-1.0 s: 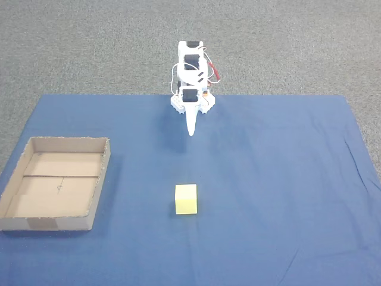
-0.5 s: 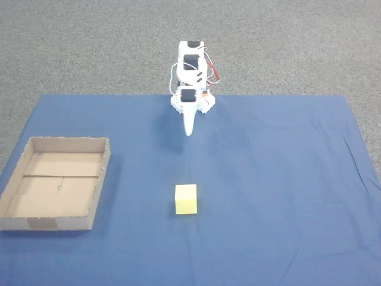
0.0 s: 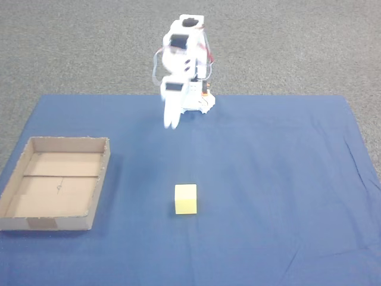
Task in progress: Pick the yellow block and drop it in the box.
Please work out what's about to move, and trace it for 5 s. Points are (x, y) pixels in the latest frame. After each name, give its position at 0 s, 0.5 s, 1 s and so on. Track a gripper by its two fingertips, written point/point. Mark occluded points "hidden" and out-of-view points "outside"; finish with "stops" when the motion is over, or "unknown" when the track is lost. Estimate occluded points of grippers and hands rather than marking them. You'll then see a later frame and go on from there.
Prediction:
yellow block: (186, 199) (186, 199) (185, 197) (167, 158) (102, 115) (44, 140) (42, 157) (40, 174) (40, 177) stops
white robot gripper: (166, 126)/(174, 127) (181, 183)/(183, 175) (186, 203)/(186, 193) (166, 163)/(169, 158) (96, 116)/(106, 118) (59, 132)/(72, 134) (120, 129)/(127, 129) (182, 126)/(183, 125) (192, 135)/(192, 132) stops

